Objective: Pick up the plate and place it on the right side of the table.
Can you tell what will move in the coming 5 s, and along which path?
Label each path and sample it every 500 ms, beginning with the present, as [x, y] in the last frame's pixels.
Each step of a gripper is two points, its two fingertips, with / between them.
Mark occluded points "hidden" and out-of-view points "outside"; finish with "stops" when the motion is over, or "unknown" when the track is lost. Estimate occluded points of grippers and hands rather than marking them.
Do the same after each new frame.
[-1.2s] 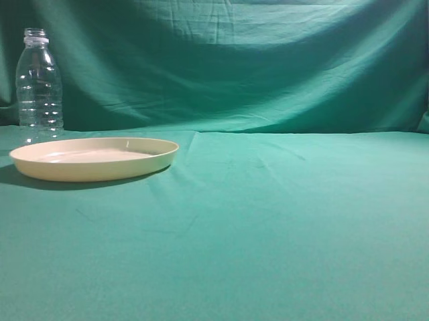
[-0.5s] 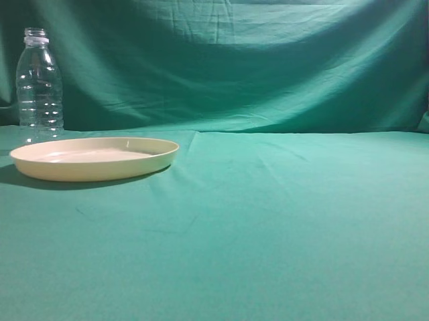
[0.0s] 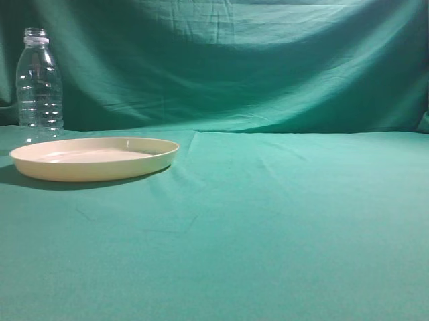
cream round plate: [95, 159] [95, 159] [95, 159] [95, 159] [95, 159] [95, 159] [131, 159] [278, 152] [367, 152] [368, 159] [368, 159]
black two-finger gripper: outside outside [264, 12]/[271, 14] [207, 61]/[223, 63] [148, 139]/[191, 134] [161, 156]/[187, 158] [202, 148]/[208, 147] [339, 143]/[345, 142] [419, 140]/[428, 140] [417, 90]/[428, 89] outside

